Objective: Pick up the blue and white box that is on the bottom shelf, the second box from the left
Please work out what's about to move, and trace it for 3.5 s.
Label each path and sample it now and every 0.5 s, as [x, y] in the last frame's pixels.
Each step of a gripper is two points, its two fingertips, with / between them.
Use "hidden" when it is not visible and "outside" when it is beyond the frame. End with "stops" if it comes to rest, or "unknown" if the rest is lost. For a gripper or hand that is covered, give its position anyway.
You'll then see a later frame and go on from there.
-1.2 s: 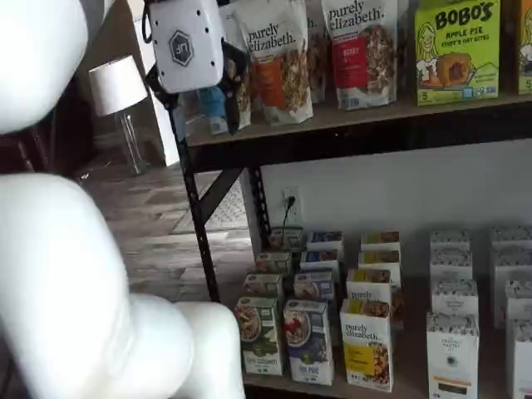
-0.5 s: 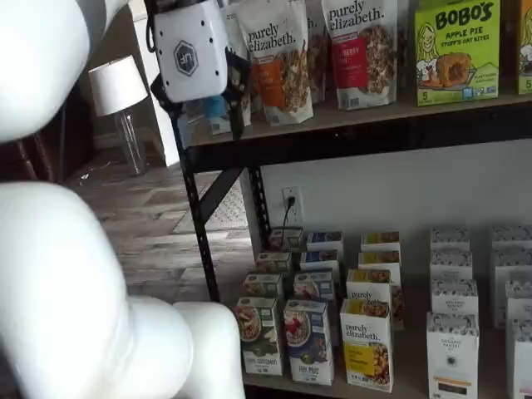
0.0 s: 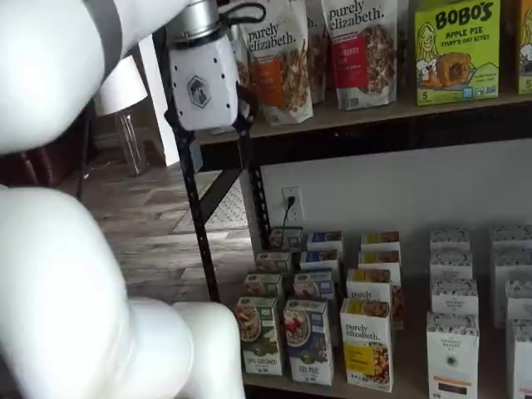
gripper: [199, 165]/[245, 161] [212, 193]/[255, 189] [225, 217]/[265, 215] [234, 246]/[271, 246] [249, 265]/[284, 266] [262, 272]/[295, 272] [268, 286]/[300, 285] [273, 295]/[304, 293]

